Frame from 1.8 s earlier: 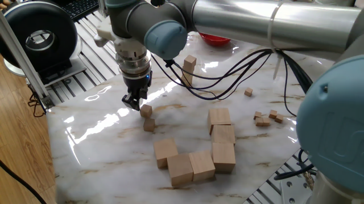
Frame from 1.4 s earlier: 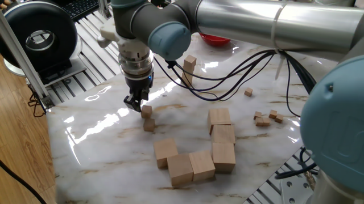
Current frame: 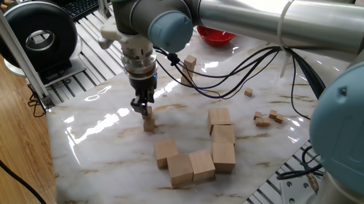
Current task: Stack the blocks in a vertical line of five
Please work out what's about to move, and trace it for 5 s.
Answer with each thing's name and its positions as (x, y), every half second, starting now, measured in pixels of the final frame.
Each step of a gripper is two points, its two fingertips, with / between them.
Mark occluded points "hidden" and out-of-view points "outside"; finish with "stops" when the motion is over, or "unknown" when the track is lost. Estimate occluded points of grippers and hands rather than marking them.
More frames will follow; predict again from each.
small wooden cube: (147, 112) (147, 112) (147, 112) (147, 112) (147, 113) (147, 112) (151, 93) (157, 76) (164, 68) (168, 63) (171, 58)
gripper: (144, 115)/(150, 103) (149, 115)/(154, 103) (150, 117)/(155, 104) (150, 118)/(155, 105) (149, 116)/(151, 109) (149, 113)/(151, 108) (152, 96)/(154, 90) (160, 77)/(162, 72) (166, 72)/(168, 66) (170, 65)/(174, 59) (171, 63)/(175, 58)

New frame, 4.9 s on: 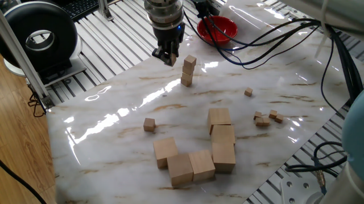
small wooden cube: (170, 60) (175, 51) (180, 48) (184, 48) (185, 49) (185, 49) (186, 48) (185, 47) (185, 47) (187, 48) (188, 50)
gripper: (170, 64)/(175, 58) (175, 55)/(179, 50) (183, 51)/(186, 46) (185, 53)/(188, 48) (184, 53)/(189, 49) (185, 52)/(189, 48) (187, 50)/(191, 46) (185, 50)/(190, 45) (183, 51)/(187, 46) (184, 52)/(188, 47) (188, 54)/(192, 49)

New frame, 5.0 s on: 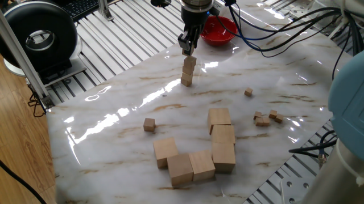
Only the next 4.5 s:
gripper: (188, 54)/(192, 49) (187, 56)/(191, 51) (187, 56)/(191, 52) (188, 58)/(192, 53) (190, 58)/(194, 53) (190, 58)/(194, 53) (189, 60)/(194, 53) (189, 60)/(194, 53) (190, 61)/(198, 50) (195, 57)/(201, 44)

